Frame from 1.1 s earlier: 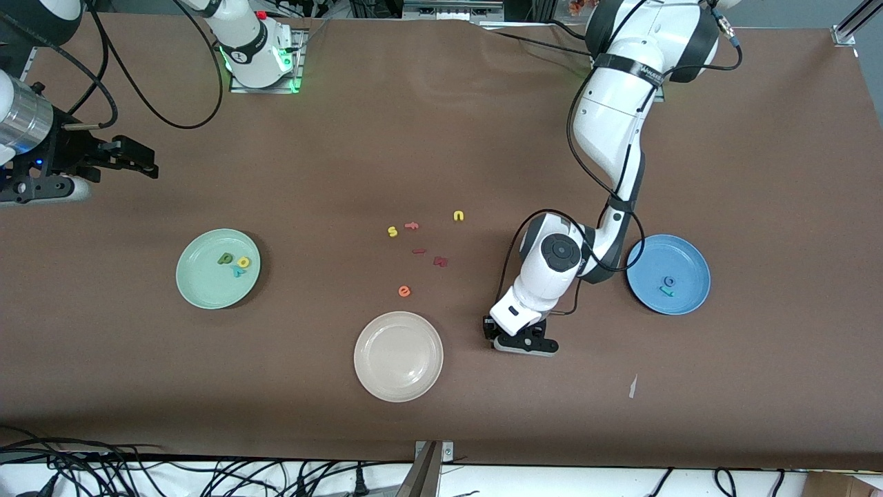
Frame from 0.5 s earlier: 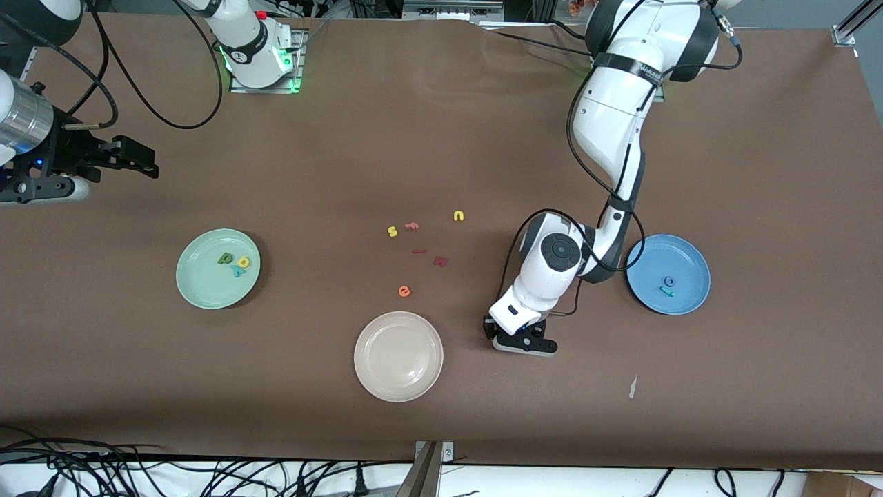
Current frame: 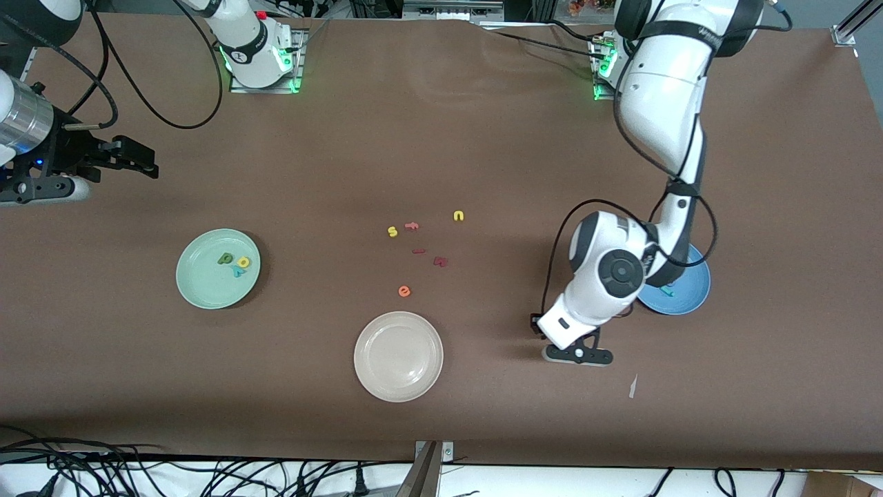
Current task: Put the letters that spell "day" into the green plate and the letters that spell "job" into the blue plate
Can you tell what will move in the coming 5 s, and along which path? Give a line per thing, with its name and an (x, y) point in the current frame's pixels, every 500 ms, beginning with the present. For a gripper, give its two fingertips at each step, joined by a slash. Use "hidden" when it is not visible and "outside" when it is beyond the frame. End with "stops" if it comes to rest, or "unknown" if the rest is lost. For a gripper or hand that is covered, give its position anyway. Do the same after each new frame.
robot's left gripper: (543, 333)/(556, 334) (624, 304)/(637, 307) (670, 265)/(683, 269) (675, 259)/(714, 270) (691, 244)/(734, 256) (740, 180)/(795, 191) (770, 135)/(834, 141) (759, 146)/(822, 149) (755, 149)/(816, 153) (764, 150)/(824, 153) (768, 158)/(828, 160)

